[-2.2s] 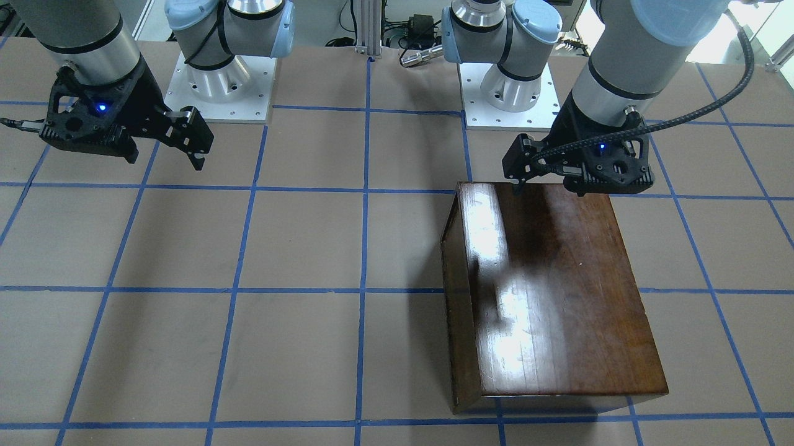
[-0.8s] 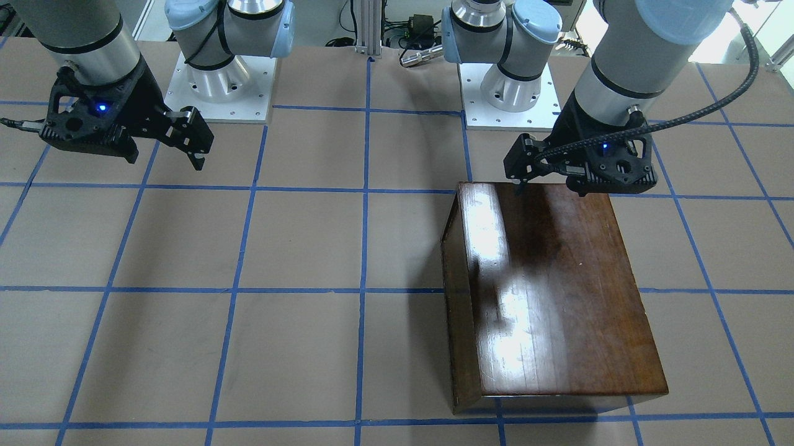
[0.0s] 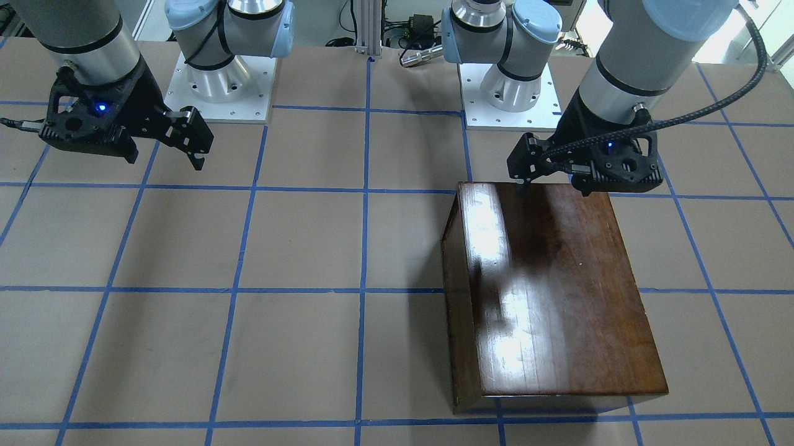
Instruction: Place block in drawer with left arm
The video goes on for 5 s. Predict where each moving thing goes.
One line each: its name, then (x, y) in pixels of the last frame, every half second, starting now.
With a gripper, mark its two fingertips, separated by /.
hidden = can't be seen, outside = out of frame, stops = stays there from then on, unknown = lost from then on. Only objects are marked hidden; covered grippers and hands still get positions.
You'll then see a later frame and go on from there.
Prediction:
robot's left gripper: (580, 192)/(521, 191) (626, 203)/(568, 199) (704, 224)/(649, 218) (736, 252)/(687, 246) (716, 285)/(673, 278) (691, 294)/(654, 287) (674, 299)/(640, 292) (664, 298)/(631, 291) (660, 299)/(628, 292) (664, 301)/(631, 295) (669, 299)/(635, 293)

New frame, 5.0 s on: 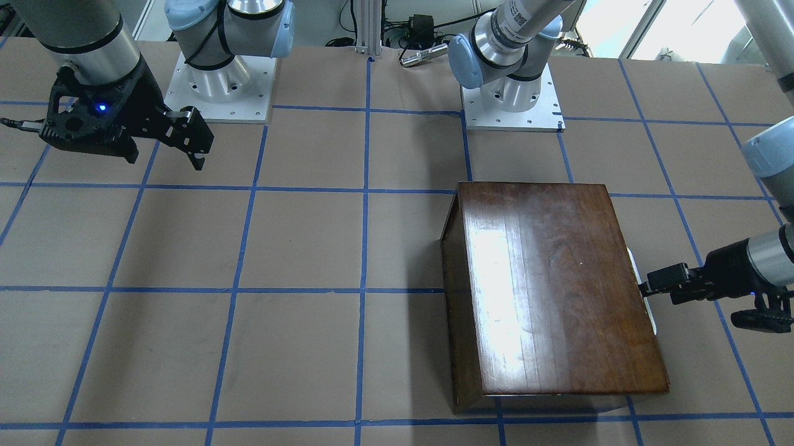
wooden drawer: (563, 295) (570, 295) (575, 295) (582, 295) (590, 295) (595, 296) (601, 296) (607, 297) (613, 297) (618, 297) (621, 297)
robot's left gripper: (669, 299)/(635, 293) (682, 300)/(646, 294) (689, 302)/(651, 296) (697, 303)/(658, 298) (705, 305)/(664, 300) (712, 308)/(670, 303) (721, 310)/(677, 305) (731, 315)/(686, 309) (739, 316)/(692, 310) (745, 319)/(697, 312) (748, 320)/(699, 312)

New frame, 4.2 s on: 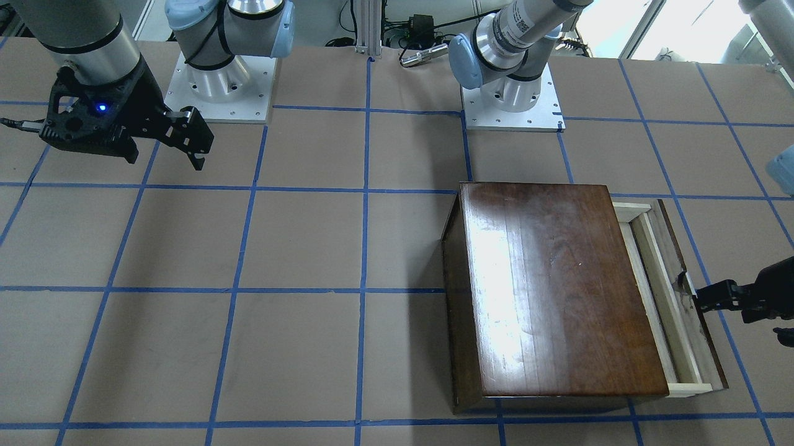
wooden drawer: (615, 297) (619, 297) (622, 297) (625, 296) (626, 296) (630, 296) (634, 296) stops
robot's left gripper: (741, 318)/(694, 311) (746, 320)/(698, 312) (750, 321)/(701, 312) (756, 320)/(706, 310) (757, 321)/(707, 310) (764, 320)/(714, 309) (767, 320)/(717, 309) (776, 316)/(724, 305) outside/(765, 307) outside outside

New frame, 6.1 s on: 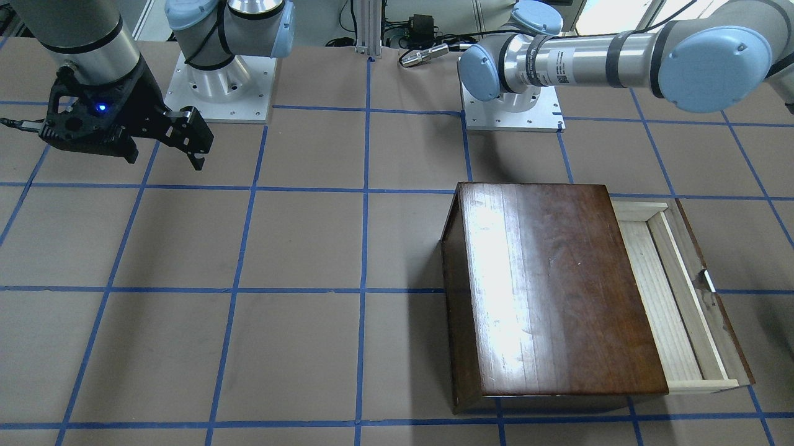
yellow block: hidden hidden hidden hidden hidden hidden hidden (706, 287) (689, 293) (672, 298) (660, 302)
robot's left gripper: outside outside outside outside outside outside (767, 280)/(735, 282) (714, 283)/(682, 280) (695, 298)/(664, 294) (680, 302)/(650, 299) (688, 299)/(645, 294)

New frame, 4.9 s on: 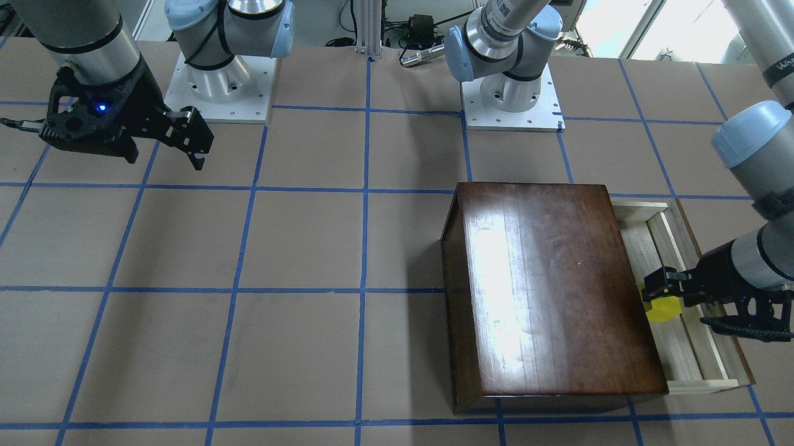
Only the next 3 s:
robot's left gripper: (680, 301)/(646, 297) (709, 293)/(655, 287) (729, 259)/(672, 259) (670, 223)/(612, 230) (596, 209)/(537, 214) (559, 194)/(499, 194) (559, 187)/(500, 186)

